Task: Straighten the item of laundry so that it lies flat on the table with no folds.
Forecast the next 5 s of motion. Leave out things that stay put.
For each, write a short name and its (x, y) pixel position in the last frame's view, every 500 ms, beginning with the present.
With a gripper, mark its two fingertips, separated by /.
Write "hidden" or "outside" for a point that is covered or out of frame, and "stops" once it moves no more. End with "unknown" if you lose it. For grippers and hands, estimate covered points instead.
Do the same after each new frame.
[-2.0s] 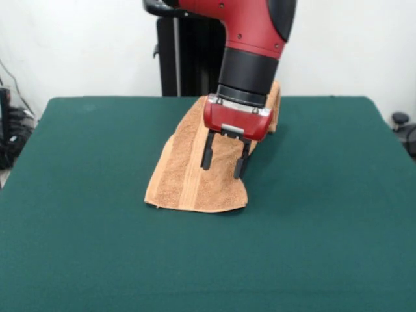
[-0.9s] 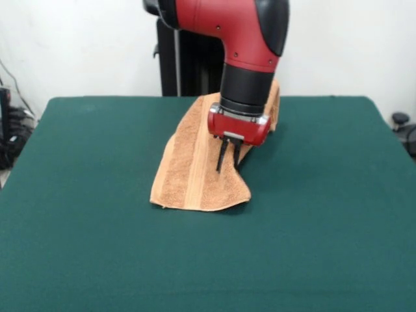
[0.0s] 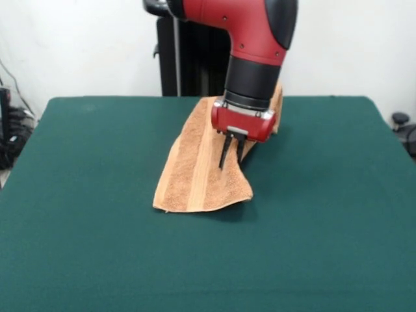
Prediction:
orange towel: (215, 153) (216, 155) (216, 157) (213, 159) (213, 165) (212, 168) (202, 179) (195, 186) (202, 189) (211, 203) (225, 229)
gripper: (230, 171)/(230, 171) (222, 165)/(222, 165) (217, 165)/(217, 165) (198, 166)/(197, 166) (192, 167)/(192, 167) (191, 170)/(191, 170) (177, 180)/(177, 180) (170, 187)/(169, 187) (186, 192)/(186, 192) (199, 191)/(199, 191) (225, 190)/(194, 191)

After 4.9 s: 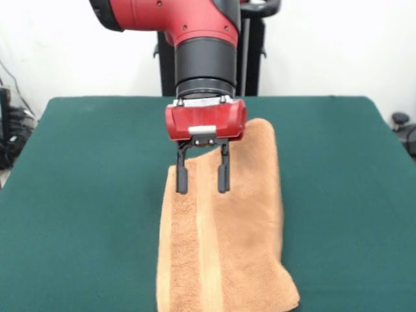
gripper: (221, 191)/(190, 191) (226, 183)/(194, 184) (229, 191)/(197, 192) (237, 202)/(206, 202) (226, 207)/(195, 204) (176, 219)/(144, 213) (132, 234)/(103, 226) (162, 236)/(135, 230) (210, 239)/(183, 234) (244, 232)/(216, 228) (199, 208)/(173, 201)

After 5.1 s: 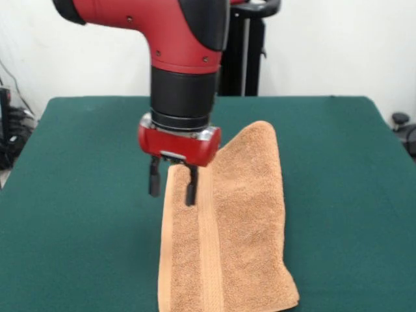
orange towel: (226, 229) (226, 229) (226, 229) (226, 229) (226, 229) (217, 224) (202, 205) (204, 201) (207, 201) (219, 205) (247, 209)
gripper: (183, 204)/(158, 197) (173, 209)/(149, 202) (187, 218)/(165, 212) (186, 222)/(165, 214) (180, 221)/(180, 221) (173, 211)/(173, 211) (165, 169)/(165, 169) (171, 156)/(171, 156) (181, 152)/(181, 152) (223, 155)/(223, 155) (280, 154)/(280, 154)

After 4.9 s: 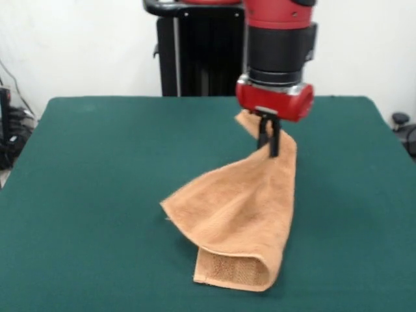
orange towel: (241, 208) (265, 213) (268, 212) stops
gripper: (261, 155)/(261, 155) (303, 150)/(303, 150) (315, 149)/(315, 149) (344, 171)/(320, 162) (361, 180)/(334, 169) (378, 176)/(353, 163) (400, 157)/(372, 146) (376, 154)/(349, 143) (301, 175)/(281, 163) (280, 191)/(262, 179) (278, 204)/(261, 190)

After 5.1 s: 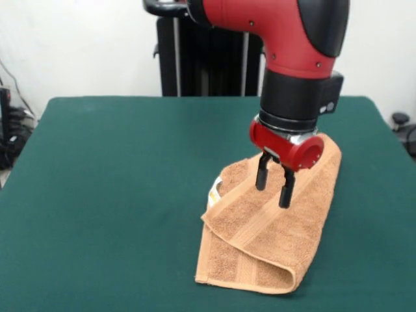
orange towel: (268, 214) (268, 214) (268, 213) (267, 213) (267, 213) (267, 212) (269, 211) (269, 213) (272, 216) (288, 220) (309, 224)
gripper: (279, 206)/(262, 192) (262, 199)/(248, 185) (256, 191)/(244, 177) (255, 196)/(243, 182) (253, 195)/(244, 185) (251, 190)/(251, 190) (271, 185)/(271, 185) (288, 195)/(288, 195) (321, 222)/(321, 222) (357, 233)/(357, 233) (414, 230)/(414, 230)

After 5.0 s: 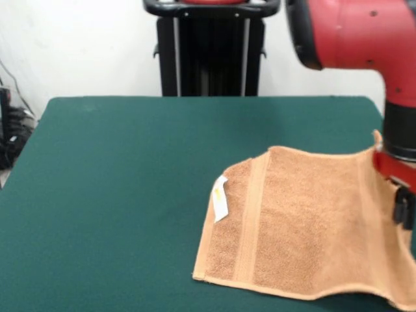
orange towel: (307, 224) (317, 229) stops
gripper: (403, 230)/(403, 230) outside outside (414, 214)/(393, 197) (357, 202)/(343, 187) (359, 206)/(344, 191) (359, 206)/(342, 191) (360, 211)/(342, 196) (333, 217)/(318, 203) (313, 210)/(301, 196) (289, 202)/(281, 188)

